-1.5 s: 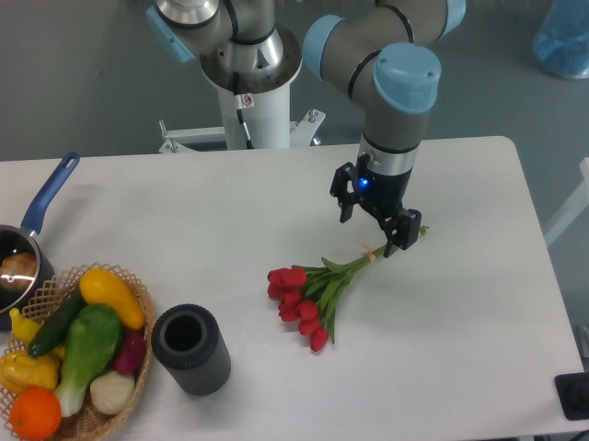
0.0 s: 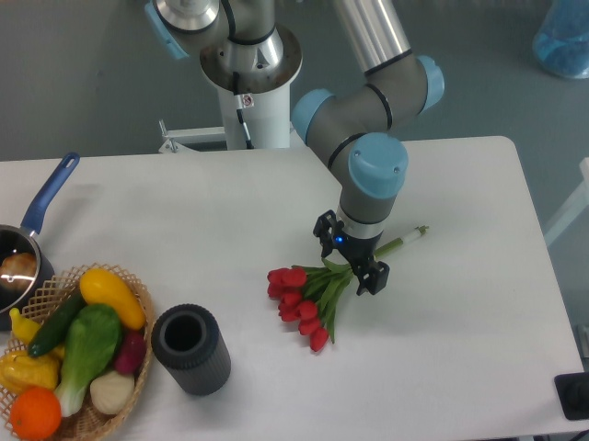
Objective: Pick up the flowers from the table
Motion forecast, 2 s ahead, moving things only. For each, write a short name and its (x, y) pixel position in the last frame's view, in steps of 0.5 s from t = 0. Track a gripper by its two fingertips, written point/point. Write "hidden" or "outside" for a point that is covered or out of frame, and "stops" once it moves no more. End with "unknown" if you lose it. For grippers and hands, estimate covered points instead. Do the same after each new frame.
bouquet of red tulips: (326, 287) (326, 290) (327, 293) (340, 287) (370, 276)
black robot gripper: (325, 256)/(361, 293) (326, 267)/(352, 293) (326, 278)/(343, 294) (339, 275)/(351, 285) (372, 259)/(384, 270)

